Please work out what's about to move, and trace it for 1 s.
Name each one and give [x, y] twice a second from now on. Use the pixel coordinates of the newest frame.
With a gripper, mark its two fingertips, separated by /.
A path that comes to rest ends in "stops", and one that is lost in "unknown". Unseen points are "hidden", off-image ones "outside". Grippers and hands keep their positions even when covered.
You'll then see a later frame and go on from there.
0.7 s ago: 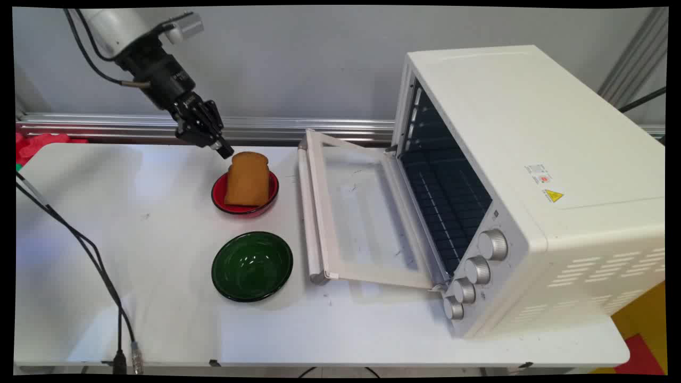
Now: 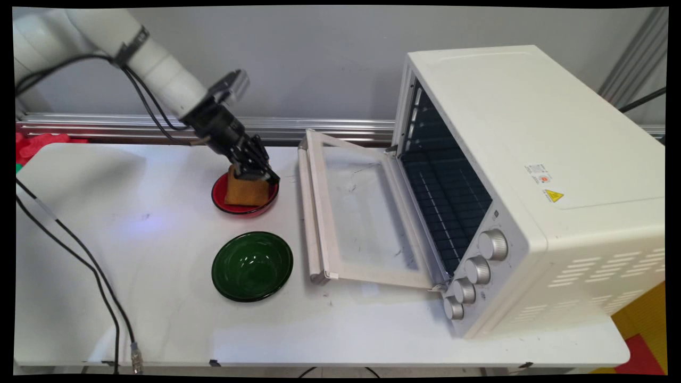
black robot gripper: [272, 184]/[279, 180] [293, 196]/[299, 191] [318, 191]/[321, 187]

